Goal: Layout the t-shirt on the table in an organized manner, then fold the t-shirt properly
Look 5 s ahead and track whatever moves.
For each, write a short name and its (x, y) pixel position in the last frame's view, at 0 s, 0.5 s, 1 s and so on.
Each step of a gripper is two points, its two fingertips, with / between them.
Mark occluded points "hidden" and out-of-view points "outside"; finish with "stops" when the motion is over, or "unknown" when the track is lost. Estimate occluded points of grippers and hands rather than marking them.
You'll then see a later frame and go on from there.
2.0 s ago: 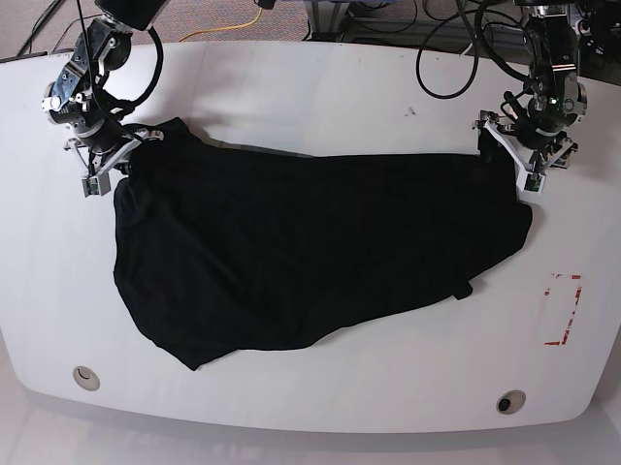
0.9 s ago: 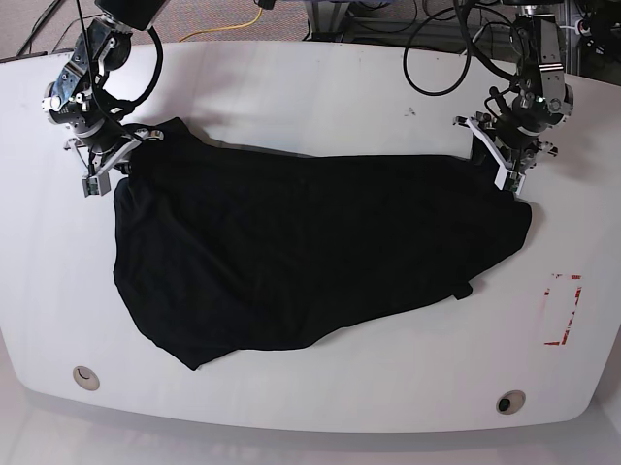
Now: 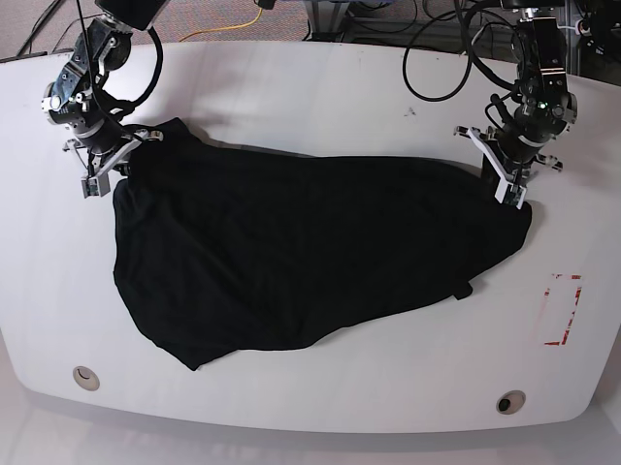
black t-shirt: (293, 240) (267, 254) (315, 295) (346, 340) (334, 378) (333, 399) (344, 408) (339, 410) (328, 408) (318, 405) (296, 393)
robot's left gripper: (486, 187)/(485, 187) (490, 253)/(489, 253) (515, 343)/(514, 343) (550, 428)/(548, 428) outside outside outside outside outside outside outside
robot's right gripper: (134, 176)/(132, 176) (118, 204)/(115, 204) (84, 270)/(82, 270) (65, 327)/(62, 328) (63, 384)/(60, 384) (61, 454)/(58, 454) outside outside outside outside outside

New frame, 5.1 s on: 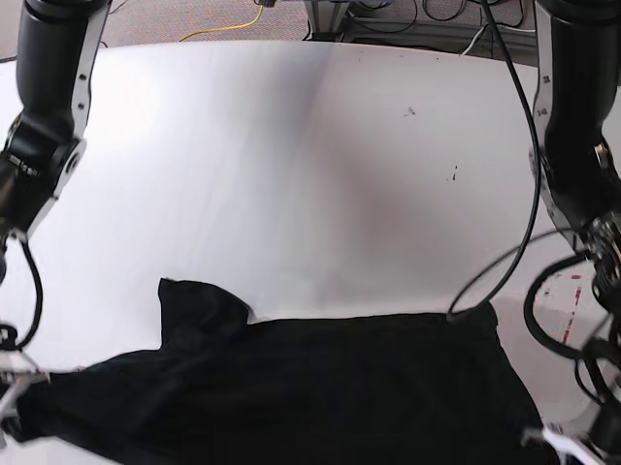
black t-shirt: (291, 390) (267, 323) (280, 275) (295, 235) (307, 208) (309, 190) (302, 195) (289, 210) stops
robot's left gripper: outside (533, 405)/(532, 405) (538, 278)/(537, 277) (553, 191)/(552, 191) (556, 151)/(555, 151) (563, 132)/(562, 132) (557, 167)/(555, 167) (533, 201)/(532, 201) (532, 191)/(531, 190) stops
robot's right gripper: (19, 447)/(16, 448) (36, 315)/(33, 315) (77, 226)/(74, 227) (106, 168)/(103, 169) (122, 124)/(119, 125) (128, 92)/(126, 93) (126, 120)/(124, 121) (116, 140)/(114, 141) (114, 157)/(111, 157) (118, 137)/(116, 138) (135, 130)/(104, 137)

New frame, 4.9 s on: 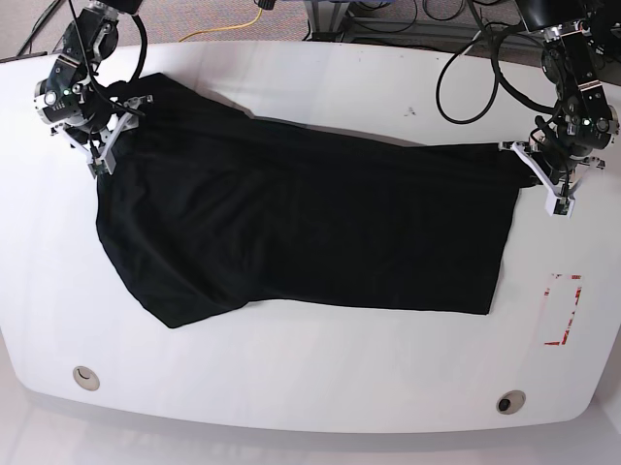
robot's left gripper: (534, 186)/(533, 186) (528, 186)/(527, 186) (528, 186)/(527, 186) (523, 186)/(522, 186) (523, 186)/(521, 185) (523, 186)/(522, 185) (523, 186)/(522, 185) (524, 194)/(523, 193) (514, 209)/(513, 208) (514, 216)/(513, 216) (515, 215)/(514, 215)
robot's right gripper: (131, 132)/(108, 137) (117, 133)/(81, 140) (123, 116)/(91, 115) (139, 101)/(114, 95) (154, 102)/(130, 97) (159, 99)/(144, 96) (144, 95)/(142, 95) (132, 116)/(131, 116) (127, 140)/(125, 140) (106, 158)/(105, 158) (104, 177)/(102, 177)

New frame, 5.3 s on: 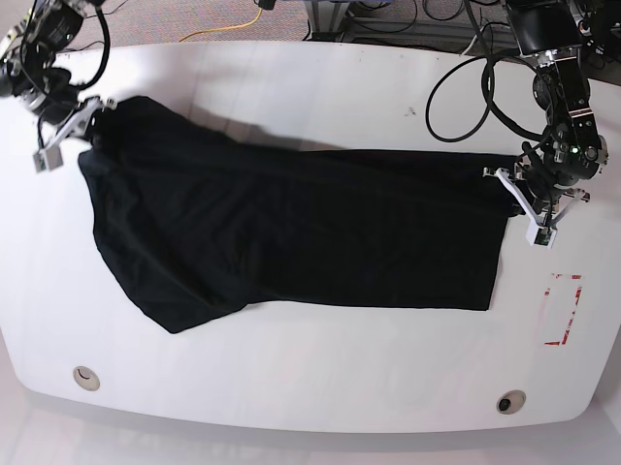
black t-shirt: (278, 224) (275, 214) (273, 204) (275, 207) (279, 217) (283, 221) stops
robot's left gripper: (515, 216)/(514, 215) (513, 210)/(512, 210) (514, 206)/(513, 206) (521, 218)/(520, 217) (521, 223)/(520, 223) (519, 225)/(518, 225) (515, 221)/(514, 221) (513, 223)/(495, 220) (519, 232)/(490, 226) (545, 249)/(515, 245) (545, 255)/(514, 250)
robot's right gripper: (111, 147)/(109, 147) (100, 102)/(99, 102) (103, 98)/(101, 99) (119, 128)/(118, 128) (115, 165)/(113, 165) (127, 175)/(126, 175) (131, 180)/(130, 180) (138, 181)/(110, 180) (135, 166)/(97, 179) (160, 123)/(124, 127) (170, 130)/(140, 127)

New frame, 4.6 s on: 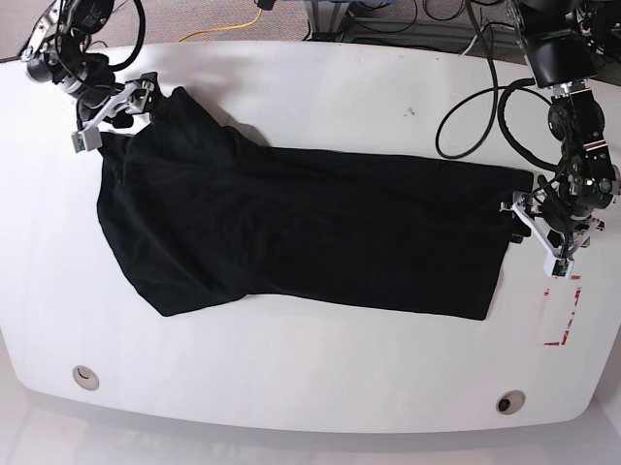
robot's right gripper: (164, 124)/(130, 126) (170, 133)/(141, 130) (199, 135)/(171, 134) (184, 118)/(182, 118) (170, 170)/(168, 170) (180, 224)/(179, 225) (188, 233)/(169, 234) (154, 226)/(116, 228) (117, 188)/(77, 195) (156, 199)/(116, 211) (154, 206)/(132, 212)

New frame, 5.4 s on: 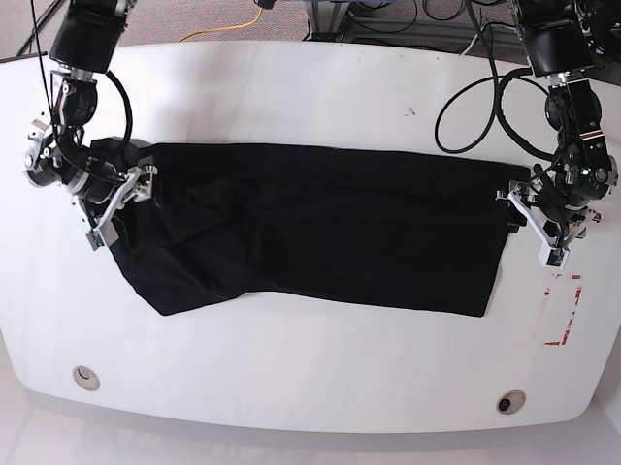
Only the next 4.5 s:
robot's right gripper: (170, 205)/(135, 215) (180, 203)/(147, 209) (171, 210)/(167, 211) (185, 240)/(181, 241) (201, 270)/(192, 271) (204, 309)/(167, 309) (169, 268)/(126, 285) (134, 207)/(87, 224) (110, 167)/(64, 172) (106, 159)/(66, 156)

